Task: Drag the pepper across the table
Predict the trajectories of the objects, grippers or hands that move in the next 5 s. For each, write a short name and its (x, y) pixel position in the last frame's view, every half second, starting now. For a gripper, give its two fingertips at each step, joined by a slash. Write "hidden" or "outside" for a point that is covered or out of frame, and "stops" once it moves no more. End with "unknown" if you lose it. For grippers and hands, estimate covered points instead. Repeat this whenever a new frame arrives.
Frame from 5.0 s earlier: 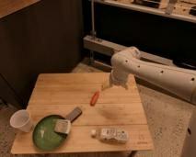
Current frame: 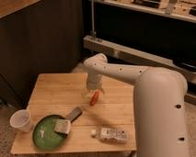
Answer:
robot's right gripper: (83, 96)/(101, 92) (83, 97)/(101, 92) (83, 97)/(100, 93) (82, 98)/(100, 94) (82, 99)/(99, 94) (81, 99)/(99, 95) (81, 100)/(99, 95) (81, 101)/(98, 96) (82, 98)/(99, 95) (83, 96)/(100, 94) (86, 96)/(97, 95)

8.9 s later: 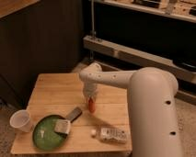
red pepper: (92, 105) (92, 105) (94, 104) (97, 104) (100, 103) (103, 103) (106, 104) (109, 104) (112, 105) (115, 105) (118, 106)
robot's right gripper: (85, 101)/(94, 100) (86, 101)/(93, 100) (92, 99)/(93, 99) (95, 98)/(96, 98) (98, 98)/(99, 98) (102, 98)/(103, 98) (105, 98)/(107, 98) (108, 98)/(109, 99) (110, 99)/(111, 99) (113, 100)/(115, 100) (117, 100)/(118, 100)

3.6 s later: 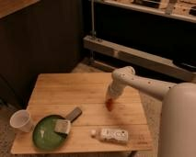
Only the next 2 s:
red pepper: (110, 104) (113, 105) (115, 106) (119, 107) (121, 108)
robot's right gripper: (108, 98)/(109, 98) (111, 99)/(112, 99) (114, 100)/(115, 100) (118, 101)/(119, 101) (120, 101)/(121, 101)

